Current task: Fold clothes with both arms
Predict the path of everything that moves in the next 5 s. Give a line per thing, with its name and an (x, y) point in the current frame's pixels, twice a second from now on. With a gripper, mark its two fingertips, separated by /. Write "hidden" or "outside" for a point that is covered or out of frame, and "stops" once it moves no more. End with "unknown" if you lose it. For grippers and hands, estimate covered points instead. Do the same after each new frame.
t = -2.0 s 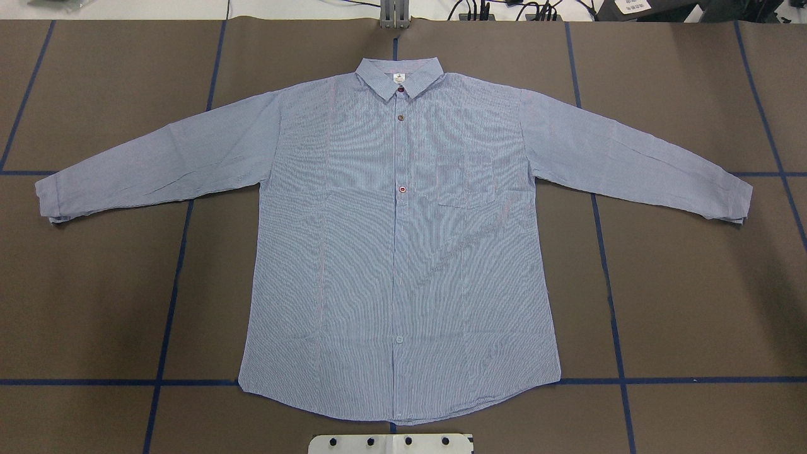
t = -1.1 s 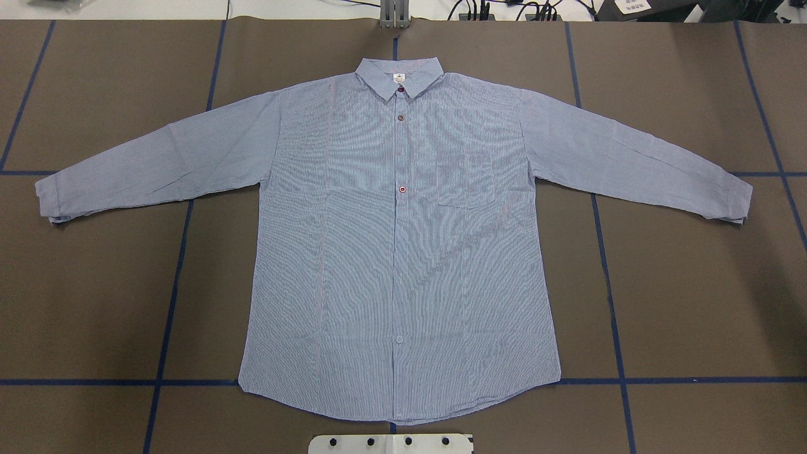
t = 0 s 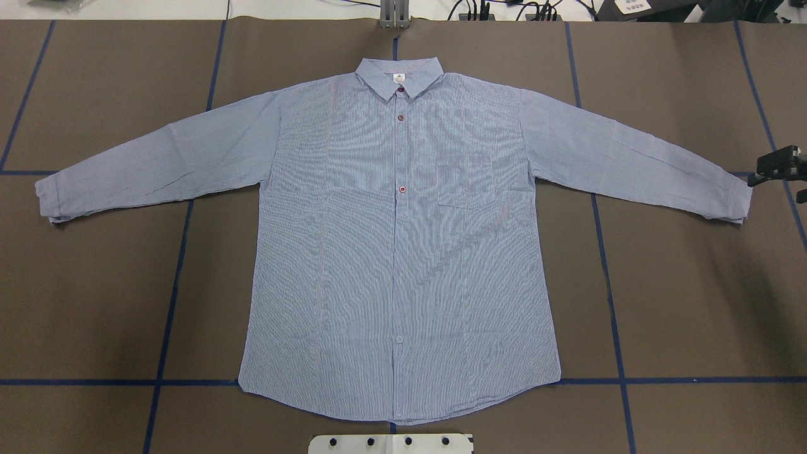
blue striped shirt: (396, 235) (396, 235) (396, 235) (396, 235) (396, 235) (396, 235) (391, 236) (383, 238) (375, 240) stops
robot's right gripper: (750, 184)/(795, 198) (736, 194)/(774, 212) (728, 203)/(764, 221) (724, 205)/(757, 221) (720, 204)/(751, 218) (731, 211)/(733, 212) (712, 186)/(713, 187) (593, 119)/(595, 120) (430, 106)/(431, 107) (359, 120)/(360, 121) (328, 129)/(346, 138)

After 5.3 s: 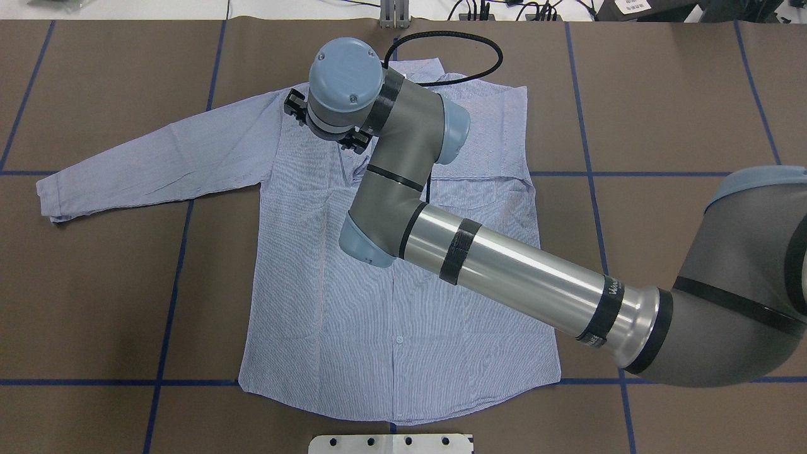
blue striped shirt: (371, 241) (371, 241) (371, 241) (371, 241) (371, 241) (371, 241) (371, 241) (371, 241) (372, 241) (386, 242) (399, 246)
robot's left gripper: outside outside outside/(21, 160) (9, 191)/(43, 184) (20, 201)/(48, 195) (31, 205)/(52, 201) (39, 208)/(55, 205) (47, 208)/(48, 208) (93, 176)/(93, 176) (260, 116)/(260, 116) (405, 121)/(405, 121)
robot's right gripper: (306, 122)/(343, 144) (328, 92)/(369, 120) (406, 88)/(444, 118) (420, 91)/(458, 120) (425, 93)/(463, 121) (427, 95)/(466, 123) (428, 96)/(466, 124) (425, 96)/(463, 124) (426, 92)/(465, 120) (481, 76)/(520, 103) (582, 74)/(621, 99)

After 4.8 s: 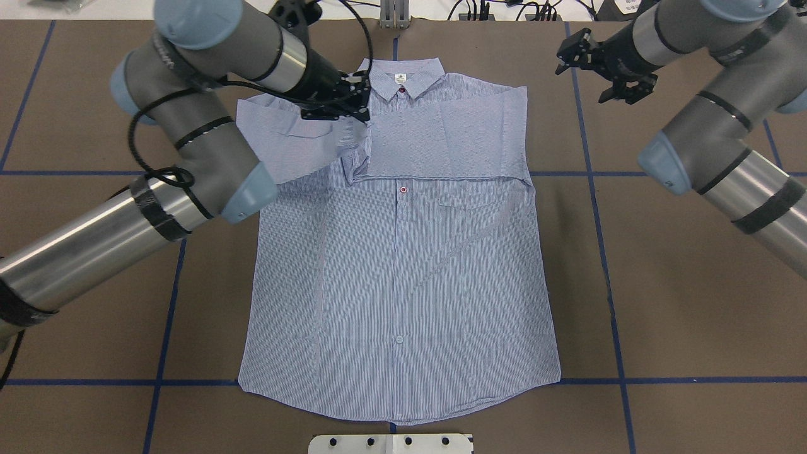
robot's left gripper: (369, 117)/(369, 117) (451, 131)/(452, 130) (461, 154)/(482, 145) (406, 178)/(452, 161) (333, 187)/(378, 175) (305, 181)/(349, 173) (301, 183)/(344, 175) (301, 184)/(345, 177) (301, 185)/(344, 178) (301, 200)/(343, 185) (273, 310)/(315, 291)
robot's right gripper: (560, 72)/(599, 98) (595, 78)/(635, 101) (599, 82)/(638, 105) (564, 123)/(603, 150) (526, 241)/(564, 271) (519, 332)/(556, 363) (525, 350)/(562, 379) (531, 353)/(565, 379) (547, 365)/(554, 371) stops

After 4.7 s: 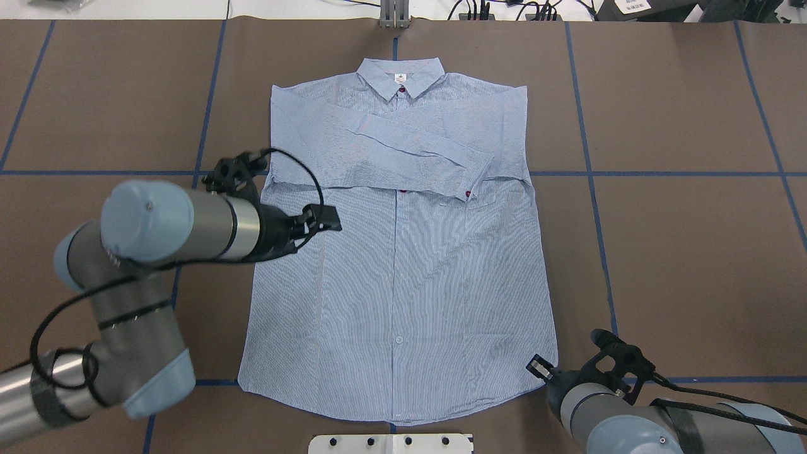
blue striped shirt: (400, 246) (400, 246) (400, 246) (400, 246) (400, 246) (399, 241) (397, 230) (396, 218) (396, 203) (398, 180) (401, 156)
robot's left gripper: (298, 241)/(339, 222) (255, 346)/(299, 326) (228, 388)/(270, 370) (228, 391)/(267, 375) (229, 390)/(262, 376) (241, 384)/(250, 380) (246, 378)/(247, 378) (240, 356)/(241, 355) (233, 235)/(234, 234) (244, 170)/(244, 169) (260, 130)/(261, 130)
robot's right gripper: (549, 371)/(549, 371) (545, 370)/(546, 371) (543, 372)/(544, 373) (543, 371)/(544, 372) (543, 372)/(544, 372) (542, 372)/(543, 373) (540, 370)/(541, 371) (538, 339)/(538, 339) (538, 237)/(538, 238) (549, 164)/(550, 165) (546, 118)/(546, 119)

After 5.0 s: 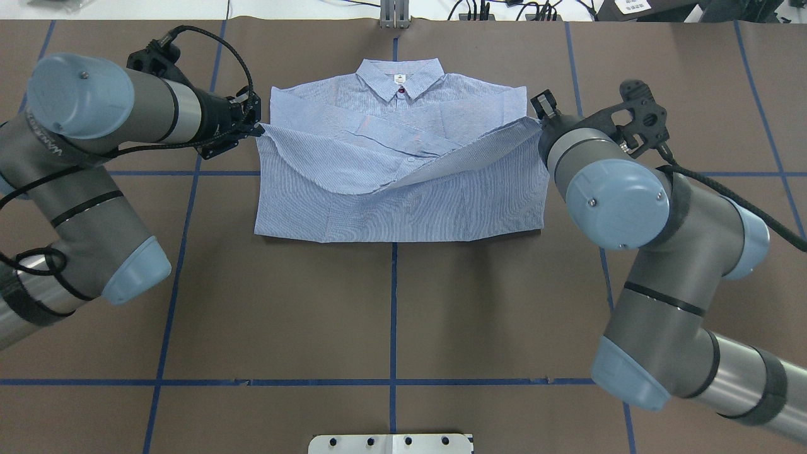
robot's left gripper: (260, 131)/(261, 130) (270, 104)/(270, 104) (276, 94)/(276, 94) (260, 90)/(282, 80) (255, 88)/(279, 78) (247, 86)/(272, 75) (236, 86)/(262, 75) stops
robot's right gripper: (545, 119)/(546, 120) (543, 103)/(543, 104) (530, 108)/(530, 108) (525, 106)/(532, 114) (526, 85)/(538, 99) (524, 76)/(544, 100) (524, 158)/(546, 184) (518, 191)/(541, 215) (519, 199)/(542, 223) (528, 208)/(552, 232) (523, 215)/(541, 234)

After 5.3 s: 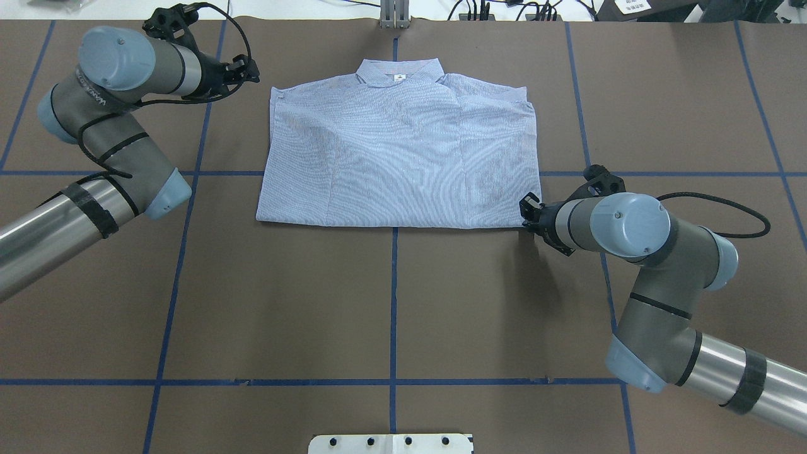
blue striped shirt: (400, 150) (404, 154) (421, 179) (454, 254) (467, 304) (469, 317) (469, 317) (469, 317) (464, 312) (454, 303) (448, 298)
robot's left gripper: (230, 89)/(257, 78) (230, 90)/(257, 78) (230, 93)/(258, 81) (235, 139)/(263, 125) (238, 219)/(267, 203) (260, 281)/(291, 262) (300, 286)/(332, 268) (298, 284)/(327, 267) (297, 280)/(321, 266) (303, 264)/(303, 264) (279, 206)/(279, 206)
robot's right gripper: (525, 221)/(531, 228) (527, 221)/(527, 221) (535, 272)/(535, 272) (543, 395)/(543, 395) outside (535, 328)/(564, 356) (540, 268)/(578, 305) (544, 258)/(581, 294) (542, 253)/(578, 289) (532, 251)/(568, 286) (532, 252)/(567, 287)

